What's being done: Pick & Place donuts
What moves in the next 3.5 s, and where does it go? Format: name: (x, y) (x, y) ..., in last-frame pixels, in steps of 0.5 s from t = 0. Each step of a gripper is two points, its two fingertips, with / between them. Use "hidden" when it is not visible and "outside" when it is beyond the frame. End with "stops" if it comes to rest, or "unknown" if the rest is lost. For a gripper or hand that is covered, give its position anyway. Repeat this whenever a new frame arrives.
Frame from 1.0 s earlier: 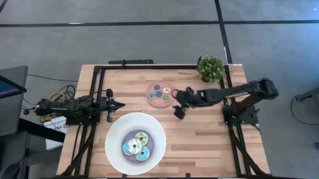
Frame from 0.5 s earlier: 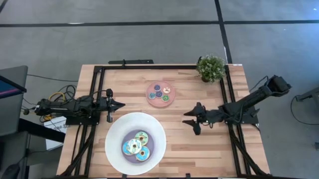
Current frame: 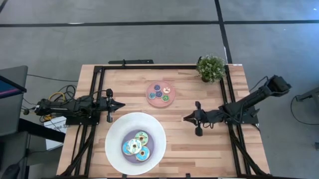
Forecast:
robot's right gripper: (183, 120)/(183, 119) (188, 116)/(188, 116) (194, 112)/(194, 112) (198, 106)/(198, 106) (201, 106)/(201, 106) stops

